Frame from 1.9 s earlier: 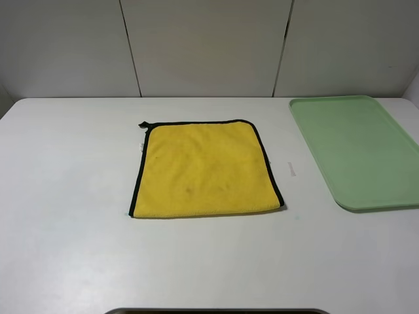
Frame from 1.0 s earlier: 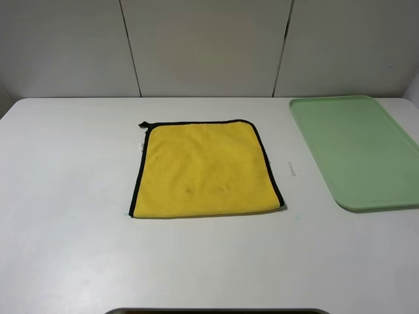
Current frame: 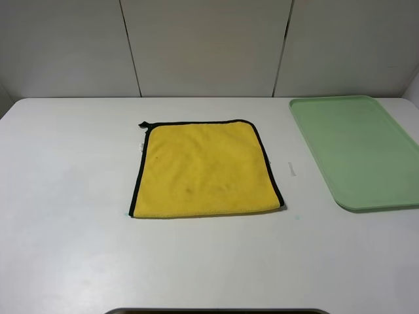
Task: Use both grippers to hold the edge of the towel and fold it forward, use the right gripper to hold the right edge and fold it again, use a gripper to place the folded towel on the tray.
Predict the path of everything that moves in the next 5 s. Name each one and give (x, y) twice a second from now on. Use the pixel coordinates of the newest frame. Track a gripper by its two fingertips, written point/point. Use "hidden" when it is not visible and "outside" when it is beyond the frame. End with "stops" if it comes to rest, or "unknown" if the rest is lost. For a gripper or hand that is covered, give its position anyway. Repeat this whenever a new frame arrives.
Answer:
left gripper: outside outside outside outside (62, 156)/(39, 122) (93, 191)/(80, 151) (110, 209)/(107, 167) (114, 215)/(116, 172) (117, 219)/(121, 177) (121, 215)/(125, 174) (129, 213)/(132, 172)
right gripper: outside outside outside outside (317, 104)/(346, 84) (287, 151)/(303, 121) (280, 185)/(283, 148) (289, 200)/(284, 161) (286, 213)/(279, 173) (282, 223)/(273, 183) (281, 231)/(271, 190)

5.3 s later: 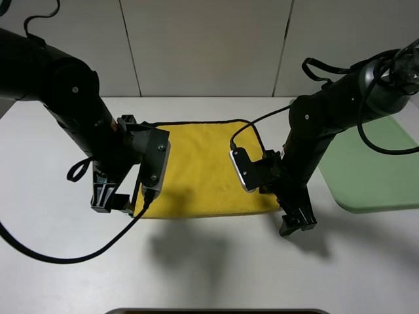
left gripper: (133, 212)/(137, 171) (146, 221)/(150, 181) (152, 224)/(156, 184) (156, 224)/(159, 185) (157, 230)/(159, 192) (156, 232)/(158, 197) (158, 225)/(159, 205) (161, 216)/(161, 211) (161, 214)/(161, 210) (161, 213)/(161, 209) (160, 208)/(160, 204)
right gripper: (281, 235)/(270, 194) (281, 235)/(270, 194) (281, 235)/(270, 194) (281, 235)/(270, 194) (280, 235)/(269, 194) (278, 235)/(268, 194) (276, 234)/(267, 195) (273, 229)/(266, 198) (267, 218)/(264, 204) (264, 212)/(263, 208) (265, 207)/(265, 203)

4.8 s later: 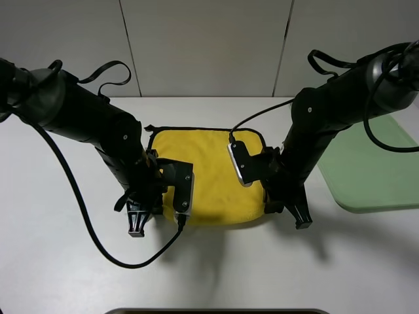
yellow towel with black trim: (207, 177) (207, 173) (204, 175) (202, 177) (200, 184) (203, 182) (207, 184) (206, 180) (205, 177) stops
left gripper: (161, 213)/(161, 209) (159, 202)/(159, 198) (150, 195)/(150, 191) (141, 188)/(141, 184) (126, 192)/(127, 188) (136, 174)/(136, 170) (145, 169)/(146, 166) (149, 161)/(149, 157) (152, 152)/(153, 148) (155, 146)/(155, 142) (157, 151)/(157, 144)
right gripper: (265, 212)/(264, 208) (266, 200)/(265, 196) (266, 198)/(266, 194) (267, 196)/(267, 192) (277, 202)/(277, 198) (284, 185)/(284, 180) (282, 170)/(282, 166) (276, 166)/(276, 162) (269, 162)/(269, 158) (263, 158)/(263, 154) (260, 161)/(262, 153)

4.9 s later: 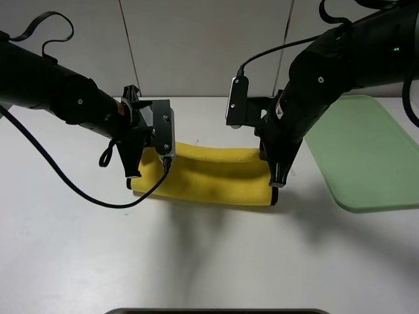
left gripper: (156, 150)/(156, 146) (164, 159)/(160, 134) (149, 163)/(146, 134) (134, 168)/(132, 134) (124, 170)/(121, 133) outside outside outside outside outside outside
right gripper: (261, 158)/(261, 154) (256, 173)/(263, 145) (253, 171)/(268, 145) (249, 169)/(274, 145) (245, 173)/(278, 150) (245, 186)/(284, 160) (245, 197)/(289, 169) (242, 196)/(288, 168) (241, 195)/(286, 168) (240, 194)/(287, 170) (237, 188)/(289, 175)

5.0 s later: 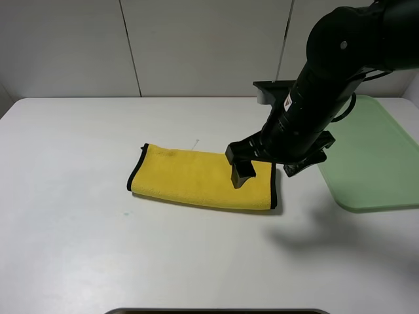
yellow towel with black trim: (204, 179) (204, 179) (204, 179) (204, 179) (203, 179) (208, 179) (214, 179) (225, 174) (248, 162) (262, 160) (256, 165)
right gripper: (236, 187)/(289, 175) (228, 161)/(281, 156) (248, 168)/(298, 168) (249, 189)/(295, 186) (249, 192)/(293, 188) (256, 189)/(278, 186) (265, 186)/(274, 183) (274, 166)/(280, 164) (293, 138)/(298, 135) (302, 133)/(307, 130) (289, 141)/(295, 137)

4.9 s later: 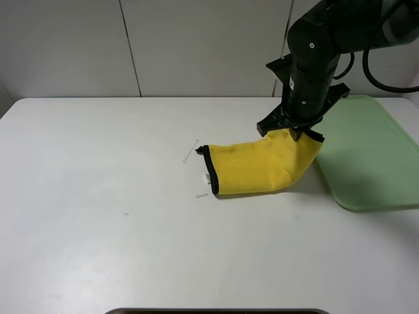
yellow towel with black trim: (259, 165) (245, 167) (238, 169) (236, 170) (234, 168) stops
right gripper: (295, 140)/(301, 137) (258, 145)/(263, 141) (236, 151)/(242, 147) (227, 156)/(237, 153) (207, 163)/(248, 150) (213, 162)/(257, 143) (246, 154)/(286, 133) (252, 161)/(289, 141) (249, 166)/(283, 147) (248, 168)/(281, 149) (251, 166)/(271, 155)

